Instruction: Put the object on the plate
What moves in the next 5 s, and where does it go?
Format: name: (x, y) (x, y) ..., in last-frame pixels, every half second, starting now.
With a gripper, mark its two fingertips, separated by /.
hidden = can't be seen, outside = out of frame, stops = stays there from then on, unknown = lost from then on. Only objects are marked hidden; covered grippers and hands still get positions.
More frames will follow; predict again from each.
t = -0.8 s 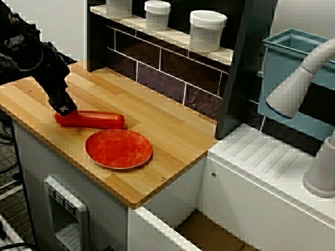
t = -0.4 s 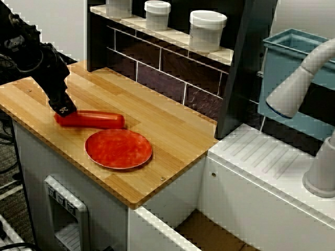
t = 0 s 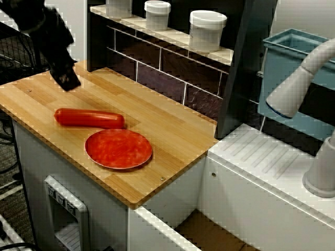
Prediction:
red toy sausage: (90, 119) (90, 119) (90, 119) (90, 119) (90, 119) (90, 118) (90, 117) (90, 117) (92, 112) (90, 85) (100, 79)
black robot gripper: (72, 88)/(70, 65) (73, 77)/(76, 55) (85, 93)/(93, 72) (90, 97)/(98, 77) (83, 116)/(92, 94) (80, 129)/(90, 106) (83, 128)/(92, 108) (87, 126)/(94, 109) (90, 121)/(96, 106) (88, 93)/(94, 79) (97, 90)/(103, 74)

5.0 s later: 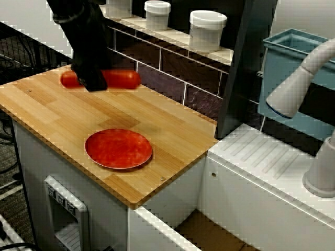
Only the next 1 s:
red toy sausage: (100, 79) (100, 102) (99, 124)
black robot gripper: (97, 90)/(103, 74) (96, 112)/(103, 96) (95, 135)/(103, 118)

